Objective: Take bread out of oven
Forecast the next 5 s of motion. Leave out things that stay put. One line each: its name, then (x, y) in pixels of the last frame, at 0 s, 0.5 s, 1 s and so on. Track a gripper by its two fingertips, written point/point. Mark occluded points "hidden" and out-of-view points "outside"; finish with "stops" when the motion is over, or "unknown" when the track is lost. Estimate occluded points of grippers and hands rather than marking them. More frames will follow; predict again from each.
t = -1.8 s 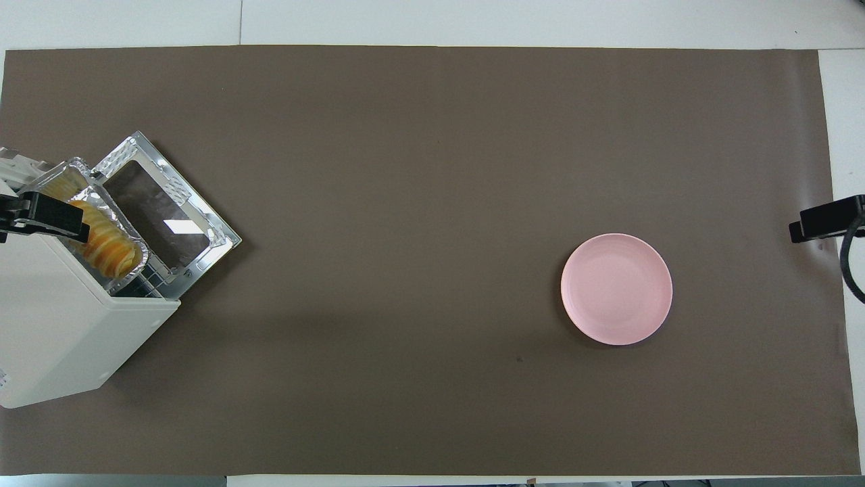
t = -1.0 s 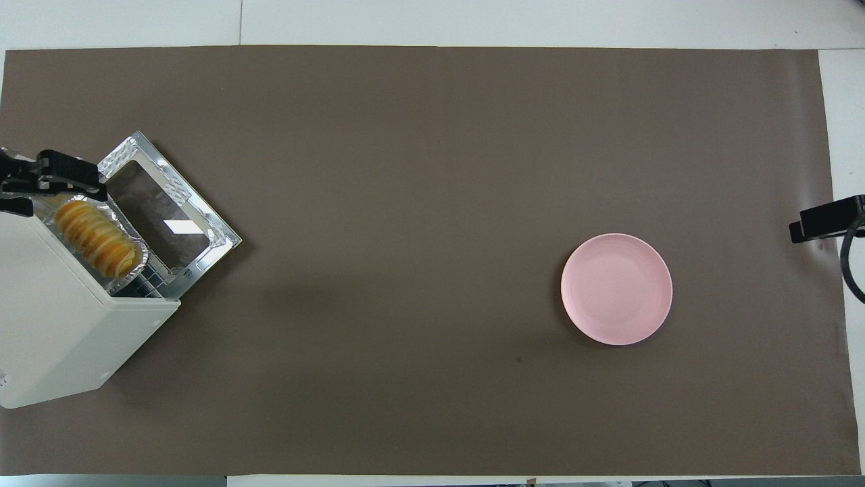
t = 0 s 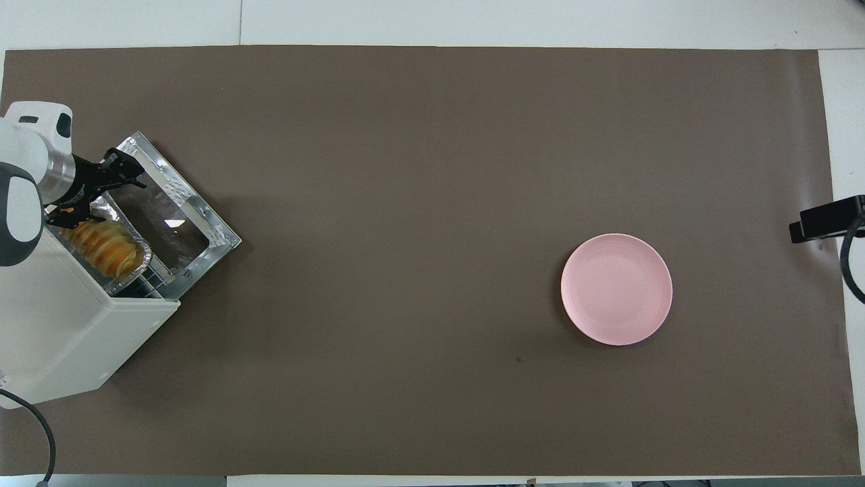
aluminium foil tray: (92, 230) (112, 228) (216, 208) (323, 216) (374, 235) stops
golden bread roll: (100, 239) (120, 233) (223, 214) (329, 222) (379, 240) stops
robot's left gripper: (135, 182)/(97, 214) (144, 202)/(133, 209) (274, 173)/(272, 173) (387, 219)/(386, 219) (405, 211)/(382, 213) (231, 151)/(174, 171) (107, 211)/(34, 228) (124, 235)/(51, 244) stops
robot's right gripper: outside/(797, 233) outside/(797, 233) outside/(797, 233) outside/(797, 233) outside/(797, 233) outside/(804, 239) (749, 217)/(675, 222) (528, 201)/(472, 199) (448, 194)/(400, 194) (438, 196)/(395, 199) (415, 198)/(408, 199)

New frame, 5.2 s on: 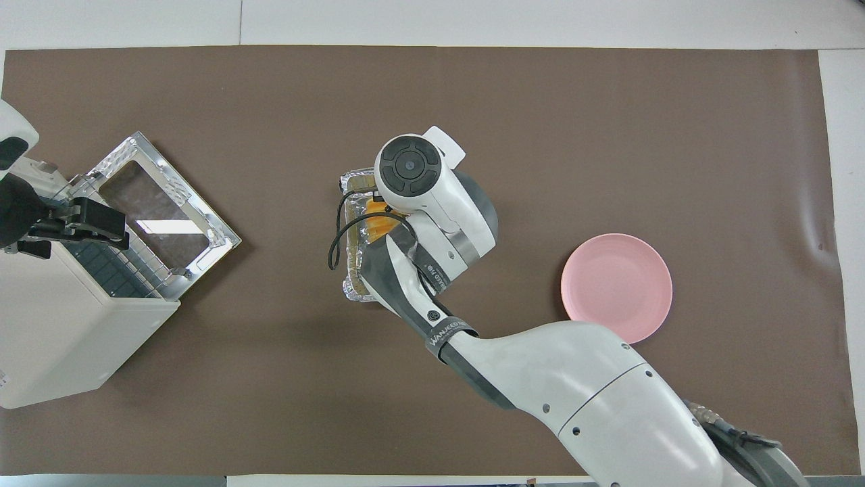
aluminium foil tray: (381, 234) (449, 198) (577, 163) (618, 156) (623, 161) (627, 166) stops
golden bread roll: (387, 239) (455, 205) (576, 171) (616, 165) (621, 171) (626, 177) (627, 179) (640, 186) (641, 215) (625, 291) (617, 305)
robot's right gripper: (413, 198)/(412, 198) (487, 164)/(486, 164) (617, 124)/(616, 124) (648, 128)/(647, 128) (667, 139)/(634, 141) (649, 145)/(603, 151) (637, 156)/(605, 161) (636, 168)/(629, 169) (651, 214)/(645, 215) (622, 283)/(616, 283) (618, 287)/(610, 288)

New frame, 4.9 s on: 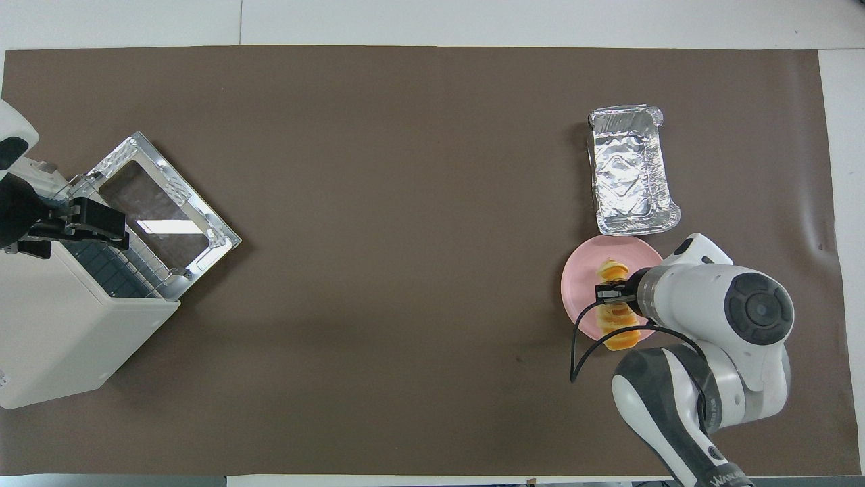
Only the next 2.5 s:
robot's right gripper: (617, 287)/(611, 288) (639, 280)/(601, 283) (709, 240)/(649, 241) (822, 241)/(744, 246) (844, 233)/(765, 238) (844, 226)/(766, 230)

